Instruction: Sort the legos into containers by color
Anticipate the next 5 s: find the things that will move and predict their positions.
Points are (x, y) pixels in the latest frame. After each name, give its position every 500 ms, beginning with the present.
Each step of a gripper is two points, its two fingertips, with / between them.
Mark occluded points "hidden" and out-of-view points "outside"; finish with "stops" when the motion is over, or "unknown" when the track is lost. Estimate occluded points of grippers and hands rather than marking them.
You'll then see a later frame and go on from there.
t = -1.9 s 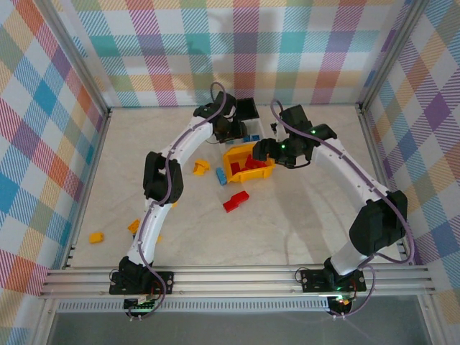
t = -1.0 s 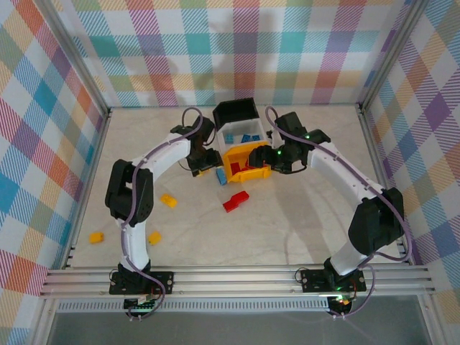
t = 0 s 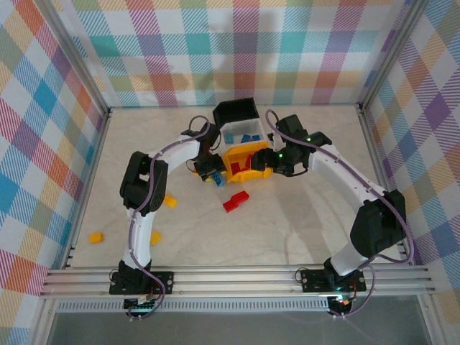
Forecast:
blue lego brick: (218, 178) (217, 180) (218, 164) (228, 138) (237, 138) (239, 137) stops
long red lego brick: (240, 197) (240, 197) (240, 197) (240, 197) (240, 197) (240, 197) (240, 197) (240, 197) (241, 197) (245, 197) (249, 171)
robot's left gripper: (212, 178)/(222, 174) (213, 179)/(220, 176) (209, 172)/(216, 169) (227, 132)/(232, 128) (230, 138)/(240, 130) (207, 140)/(225, 132) (175, 190)/(196, 185) (168, 188)/(190, 182) (168, 189)/(189, 182) (168, 192)/(189, 185) (170, 192)/(191, 185)
robot's right gripper: (254, 167)/(271, 170) (254, 167)/(272, 170) (256, 165)/(274, 168) (264, 165)/(282, 169) (266, 165)/(284, 169) (258, 167)/(275, 171) (231, 197)/(254, 197) (232, 202)/(252, 195) (233, 200)/(249, 194) (238, 199)/(251, 194) (245, 171)/(260, 170)

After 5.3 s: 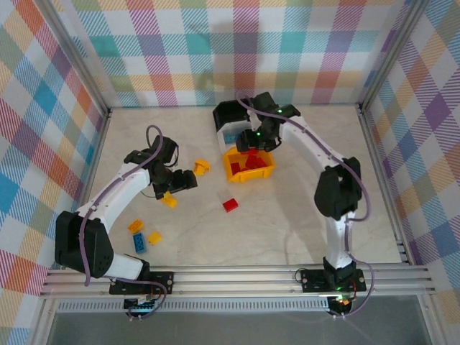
long red lego brick: (249, 150) (248, 159) hidden hidden hidden hidden hidden (242, 162) hidden hidden hidden
short red lego brick: (230, 206) (230, 206) (230, 206) (231, 205) (232, 204) (232, 204) (233, 203) (233, 203) (233, 203) (234, 200) (234, 195)
robot's left gripper: (171, 193)/(192, 186) (169, 194)/(190, 188) (162, 192)/(183, 183) (157, 195)/(176, 182) (155, 198)/(174, 185) (154, 198)/(173, 185) (155, 199)/(174, 185) (154, 198)/(174, 185) (154, 198)/(173, 184) (154, 200)/(173, 186) (154, 202)/(173, 188)
robot's right gripper: (241, 150)/(256, 149) (241, 159)/(259, 156) (231, 184)/(254, 176) (223, 210)/(244, 199) (222, 209)/(240, 200) (226, 207)/(238, 200) (227, 193)/(239, 186) (236, 159)/(251, 154) (227, 206)/(246, 195) (226, 209)/(243, 199) (230, 208)/(240, 201)

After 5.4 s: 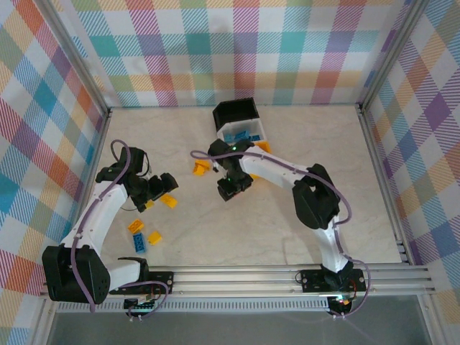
blue lego brick: (241, 136) (241, 136) (241, 136) (241, 136) (241, 136) (241, 136) (241, 136) (241, 136) (247, 143) (247, 153) (234, 164)
long red lego brick: hidden hidden (242, 162) (242, 162) (242, 162) (242, 162) (242, 162) (242, 162) (247, 170) (246, 183) (236, 195)
short red lego brick: (235, 192) (244, 174) (252, 160) (252, 160) (252, 160) hidden (252, 160) (252, 160) (257, 168) (258, 180) (247, 190)
yellow lego brick: (169, 201) (169, 201) (169, 201) (169, 201) (167, 205) (169, 193) (187, 153) (206, 131) (211, 131) (224, 133) (233, 140)
yellow bin: (248, 162) (248, 162) (248, 162) (248, 162) (248, 162) (248, 162) (248, 162) (248, 162) (253, 171) (252, 184) (242, 196)
white bin: (241, 136) (241, 136) (241, 136) (241, 136) (241, 136) (241, 136) (241, 136) (241, 136) (248, 143) (247, 155) (234, 166)
black bin: (236, 114) (236, 114) (236, 114) (236, 114) (236, 114) (236, 114) (236, 114) (236, 114) (243, 120) (242, 130) (226, 141)
robot's left gripper: (154, 203)/(173, 189) (156, 199)/(177, 187) (151, 210)/(174, 196) (162, 214)/(176, 194) (163, 215)/(171, 202) (164, 208)/(169, 202) (185, 146)/(191, 140) (207, 133)/(214, 128) (208, 132)/(215, 128) (222, 132)/(229, 127) (230, 141)/(237, 137)
robot's right gripper: (229, 197)/(239, 191) (242, 155)/(254, 152) (239, 161)/(256, 157) (240, 162)/(257, 158) (240, 164)/(257, 161) (242, 163)/(259, 160) (253, 163)/(271, 164) (266, 158)/(281, 161) (270, 173)/(274, 174) (275, 191)/(279, 190) (262, 198)/(273, 195)

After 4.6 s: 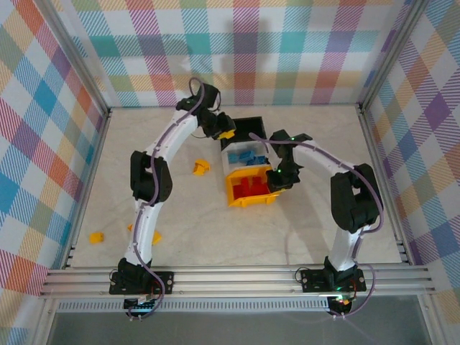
blue lego brick: (247, 155) (234, 164) (234, 164) (234, 164) (236, 163) stops
long red lego brick: (246, 185) (236, 195) stops
short red lego brick: (257, 183) (247, 190) stops
yellow lego brick: (227, 134) (234, 141) (238, 143) (239, 143) (241, 142) stops
yellow lego brick: (198, 170) (198, 170) (198, 170) (198, 170) (198, 170) (198, 171) (194, 175) (203, 152) (216, 146) (224, 147) (224, 147)
yellow bin: (252, 187) (242, 196) stops
white bin: (246, 157) (234, 166) (234, 166) (234, 166) (236, 165) stops
black bin: (241, 132) (226, 141) (226, 141) (227, 141) (230, 140) stops
robot's left gripper: (226, 135)/(232, 131) (229, 142)/(238, 138) (220, 144)/(234, 138) (182, 175)/(201, 174) (187, 177)/(204, 179) (191, 169)/(206, 171) (190, 173)/(199, 174) (194, 161)/(204, 159) (220, 136)/(230, 133) (210, 142)/(225, 138) (183, 159)/(203, 154)
robot's right gripper: (272, 192)/(276, 191) (261, 198)/(274, 194) (254, 175)/(268, 173) (245, 169)/(259, 170) (246, 174)/(261, 175) (246, 173)/(261, 174) (244, 171)/(260, 172) (244, 169)/(259, 170) (246, 165)/(261, 167) (244, 163)/(259, 165) (241, 165)/(257, 167)

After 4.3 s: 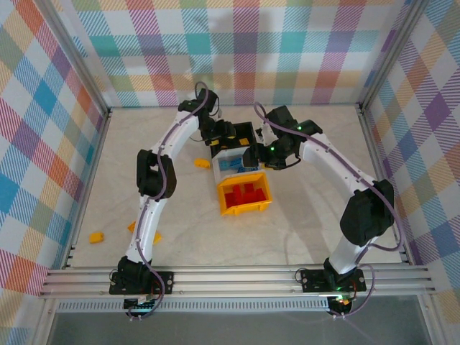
orange-yellow lego brick: (203, 163) (203, 163) (203, 162) (203, 162) (202, 163) (202, 164) (203, 162) (204, 159) (202, 149) (197, 141) (193, 138)
robot's left gripper: (219, 142)/(232, 137) (185, 154)/(205, 149) (184, 170)/(204, 157) (193, 176)/(203, 156) (194, 176)/(202, 158) (194, 176)/(201, 162) (194, 176)/(199, 168) (197, 168)/(202, 161) (196, 153)/(201, 144) (202, 143)/(210, 129) (185, 149)/(194, 130)
robot's right gripper: (246, 165)/(261, 167) (241, 165)/(257, 167) (243, 171)/(258, 173) (244, 174)/(259, 176) (244, 175)/(260, 176) stops

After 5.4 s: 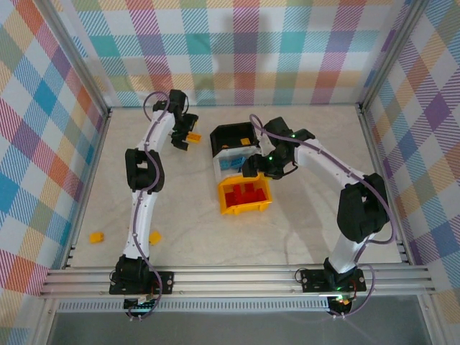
orange-yellow lego brick: (193, 137) (192, 140) (190, 156) (188, 167) (187, 167) (193, 159) stops
robot's left gripper: (188, 146)/(195, 127) (189, 149)/(193, 138) (187, 164)/(192, 154) (183, 176)/(193, 163) (184, 173)/(190, 165) (198, 148)/(208, 137) (167, 165)/(179, 153) (144, 193)/(156, 178) (144, 205)/(157, 190) (146, 212)/(158, 195) (145, 214)/(158, 197)
robot's right gripper: (245, 176)/(261, 177) (244, 172)/(259, 174) (245, 173)/(260, 176) (244, 172)/(259, 174) (245, 171)/(260, 174) (246, 169)/(261, 171) (215, 159)/(230, 155) (193, 166)/(206, 158) (189, 168)/(203, 156) (191, 168)/(199, 159) (191, 165)/(196, 160)

